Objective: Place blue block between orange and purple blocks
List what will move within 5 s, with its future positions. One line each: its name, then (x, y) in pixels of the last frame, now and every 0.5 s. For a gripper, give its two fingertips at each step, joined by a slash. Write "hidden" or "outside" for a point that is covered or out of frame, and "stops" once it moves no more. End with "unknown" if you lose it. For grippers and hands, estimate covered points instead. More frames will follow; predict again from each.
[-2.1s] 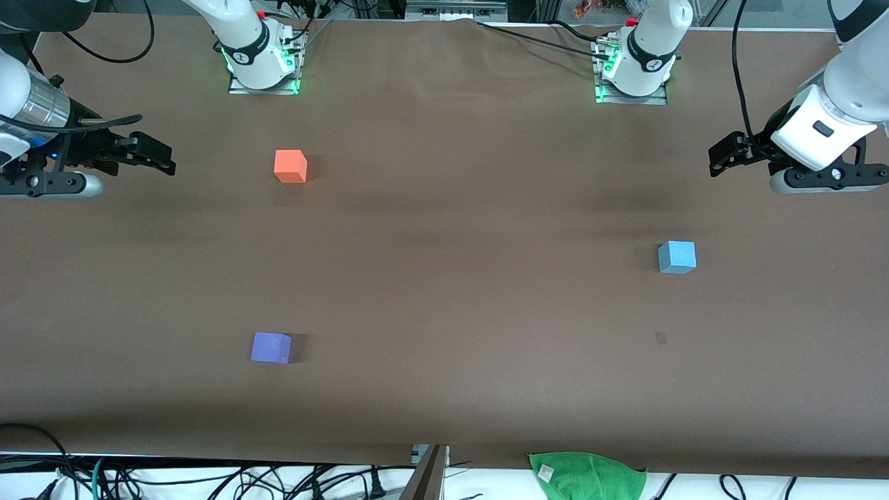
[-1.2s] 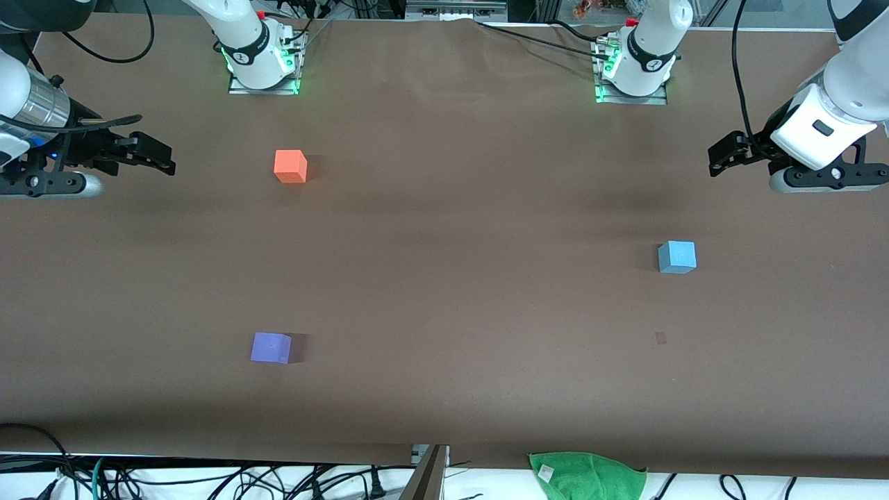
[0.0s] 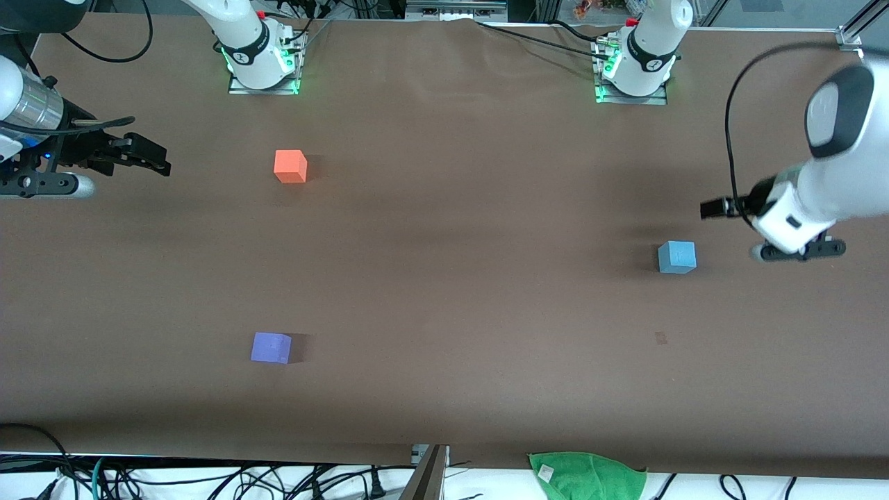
light blue block: (676, 257) (676, 257) (676, 257) (663, 254) (638, 247) (615, 242) hidden hidden hidden hidden hidden
robot's left gripper: (704, 214)/(750, 210) (677, 256)/(717, 255) (661, 253)/(699, 255) (652, 250)/(686, 252) (656, 245)/(680, 247) (594, 230)/(618, 234) (482, 210)/(506, 215) (436, 213)/(458, 216) (427, 215)/(448, 218) (426, 220)/(462, 221) (499, 208)/(543, 200)

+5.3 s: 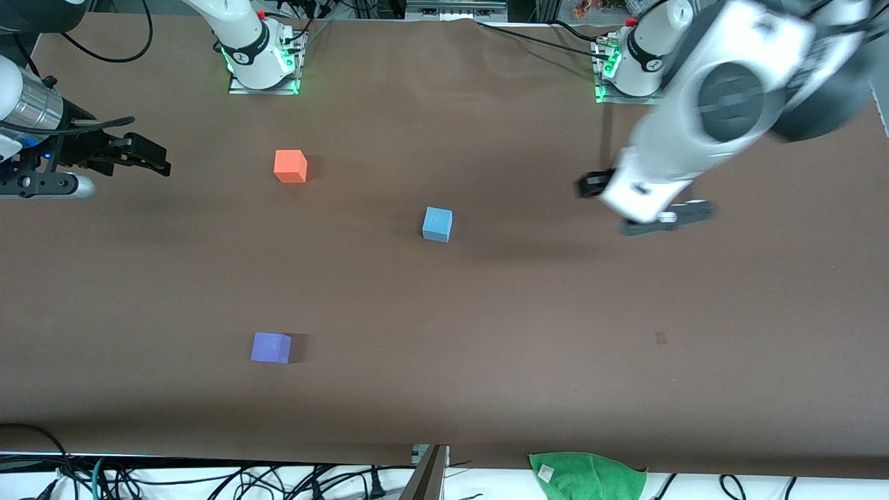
light blue block: (438, 224) (438, 224) (438, 224) (438, 224) (438, 224) (438, 224) (438, 224) (430, 227) (358, 242) (292, 247) (287, 247)
robot's left gripper: (592, 192)/(642, 180) (724, 187)/(778, 193) (727, 203)/(783, 207) (731, 176)/(786, 179) stops
robot's right gripper: (115, 171)/(167, 171) (146, 184)/(194, 182) (255, 219)/(298, 214) (375, 212)/(416, 218) (418, 212)/(454, 221) (415, 218)/(450, 227) (424, 214)/(457, 223) (426, 220)/(447, 225) (354, 236)/(378, 238) (277, 241)/(300, 239) (272, 243)/(293, 241)

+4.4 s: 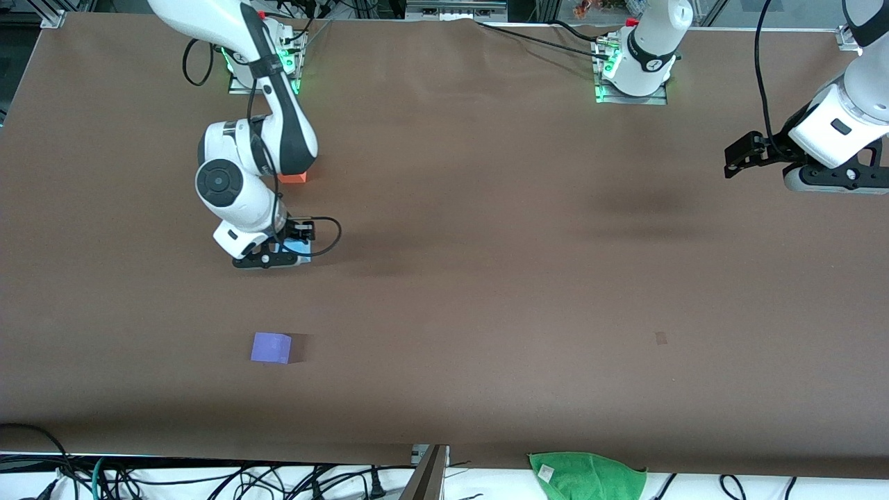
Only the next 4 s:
robot's right gripper: (281, 242)/(304, 240) (271, 243)/(292, 240) (275, 243)/(295, 241) (268, 246)/(301, 244) (245, 246)/(283, 239) (190, 214)/(236, 205) (167, 209)/(217, 199) (140, 180)/(191, 172) (128, 180)/(183, 176)

